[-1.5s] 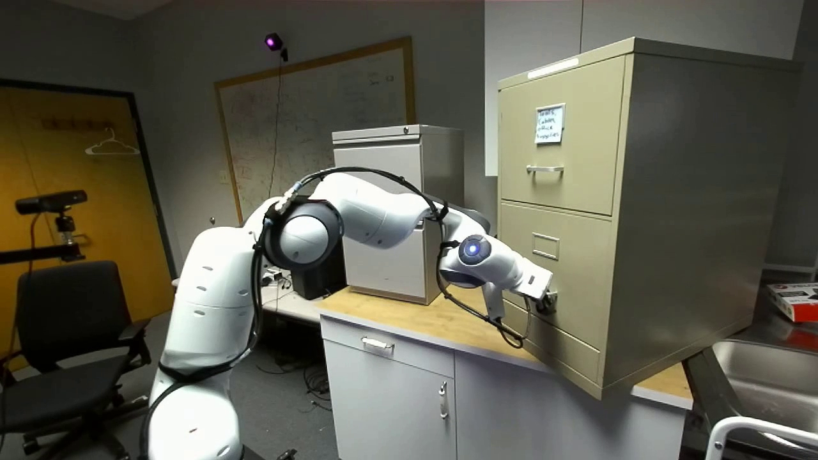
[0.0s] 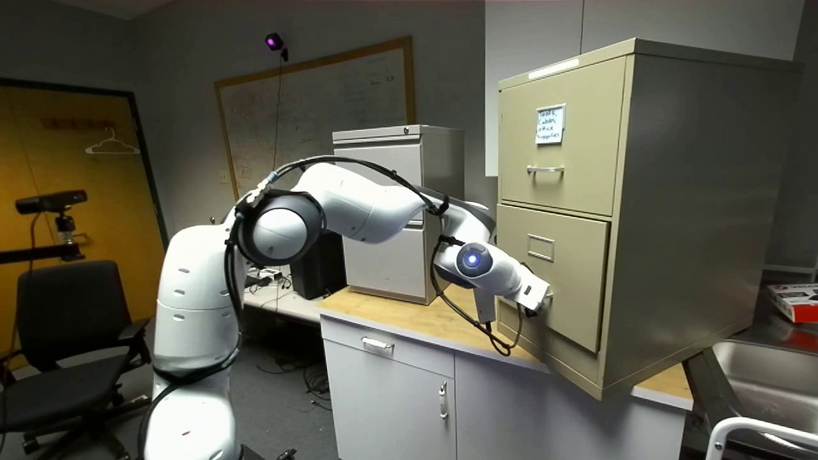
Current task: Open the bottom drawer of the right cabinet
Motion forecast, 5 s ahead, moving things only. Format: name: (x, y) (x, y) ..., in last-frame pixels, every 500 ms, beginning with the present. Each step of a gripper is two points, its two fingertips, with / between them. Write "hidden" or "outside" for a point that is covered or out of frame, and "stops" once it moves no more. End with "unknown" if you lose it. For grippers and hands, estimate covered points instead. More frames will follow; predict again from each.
gripper: (540, 303)/(536, 291) (551, 345)/(540, 321) (557, 390)/(534, 367) (542, 355)/(508, 339) (527, 315)/(515, 311) (529, 297)/(528, 297) (533, 280)/(532, 280) (538, 290)/(532, 286) (562, 300)/(537, 282) (561, 301)/(534, 277) (548, 315)/(528, 287)

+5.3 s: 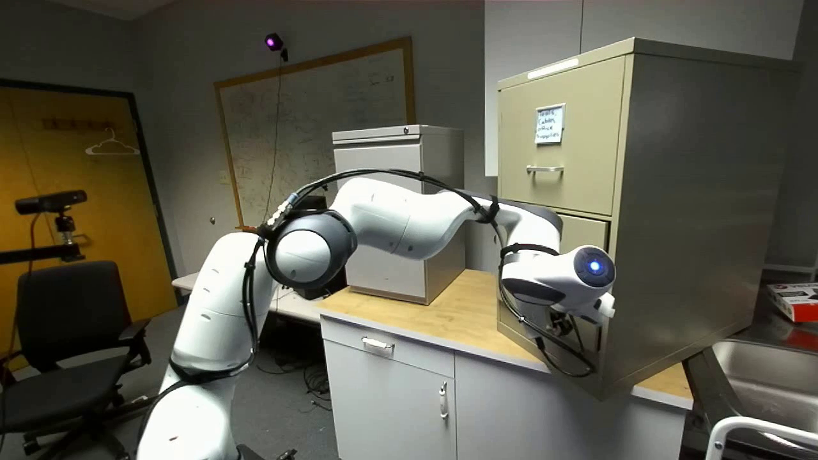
beige metal file drawer: (547, 276) (547, 276) (547, 276) (547, 276) (547, 276) (545, 278) (540, 282) (534, 287) (527, 292) (520, 297) (513, 302)
gripper: (551, 326)/(539, 292) (547, 329)/(544, 295) (544, 327)/(542, 296) (545, 309)/(542, 297) (546, 302)/(543, 298) (544, 303)/(541, 298) (531, 307)/(527, 303) (513, 312)/(509, 308) (492, 319)/(489, 314) (472, 325)/(469, 320) (452, 331)/(449, 326)

